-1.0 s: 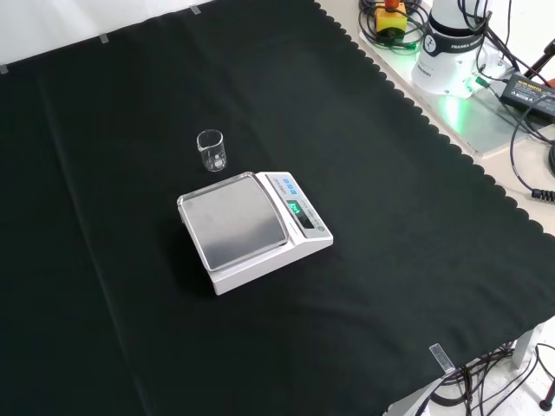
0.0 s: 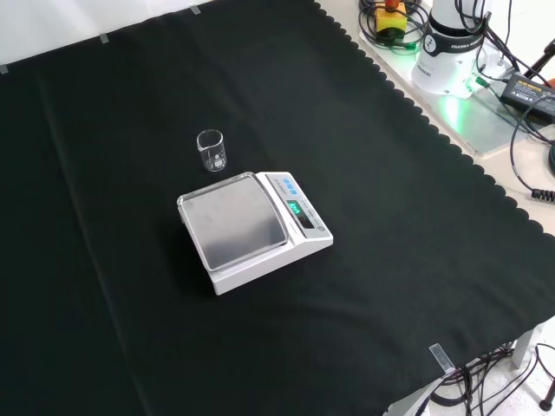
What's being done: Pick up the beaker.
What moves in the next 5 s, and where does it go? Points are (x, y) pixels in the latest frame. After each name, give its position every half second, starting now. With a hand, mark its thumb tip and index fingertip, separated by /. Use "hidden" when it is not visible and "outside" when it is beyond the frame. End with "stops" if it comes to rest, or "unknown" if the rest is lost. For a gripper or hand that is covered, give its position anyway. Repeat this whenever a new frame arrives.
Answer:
white robot hand: outside outside (241, 21)/(170, 7) (228, 73)/(153, 61) (221, 109)/(149, 100) (223, 124)/(154, 117) (224, 132)/(158, 127) (227, 141)/(163, 138) (231, 149)/(169, 146) (233, 153)/(181, 150) (233, 154)/(198, 151)

